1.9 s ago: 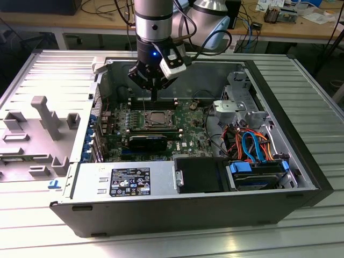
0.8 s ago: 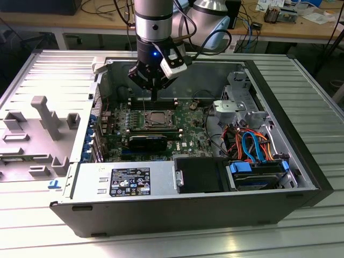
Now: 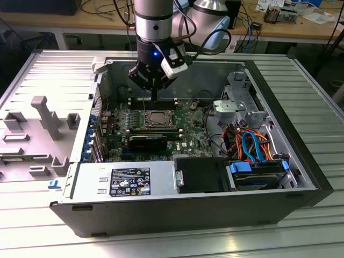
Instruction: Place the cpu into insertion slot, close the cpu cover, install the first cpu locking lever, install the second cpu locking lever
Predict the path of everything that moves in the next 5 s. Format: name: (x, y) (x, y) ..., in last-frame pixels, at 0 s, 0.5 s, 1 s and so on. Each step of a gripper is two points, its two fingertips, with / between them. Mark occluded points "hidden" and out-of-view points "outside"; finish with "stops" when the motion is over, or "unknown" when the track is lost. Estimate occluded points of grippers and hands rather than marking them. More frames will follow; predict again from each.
gripper: (154, 99)/(154, 99) (154, 99)/(154, 99) (153, 99)/(153, 99) (152, 99)/(151, 99) (148, 99)/(148, 99) (146, 99)/(145, 99) (141, 99)/(141, 99) (139, 99)/(139, 99) stops

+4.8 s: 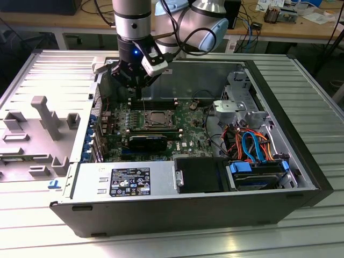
metal cpu locking lever: (144, 102) (144, 102) (144, 102) (147, 103) (154, 104) stops
gripper: (139, 97)/(139, 97) (138, 97)/(138, 97) (138, 95)/(138, 95) (144, 96)/(144, 96) (148, 99)/(148, 99) (148, 100)/(148, 100) (151, 100)/(151, 100) stops

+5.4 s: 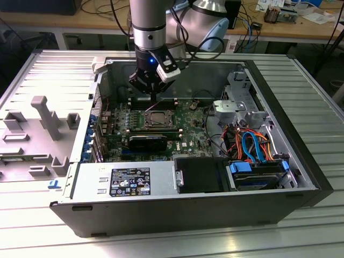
gripper: (154, 102)/(153, 102) (154, 102)/(154, 102) (154, 102)/(154, 102) (154, 102)/(154, 102) (155, 102)/(154, 102) (155, 102)/(155, 102) (157, 102)/(157, 102) (159, 103)/(159, 103) (159, 104)/(159, 104) (160, 105)/(160, 105) (161, 106)/(161, 106)

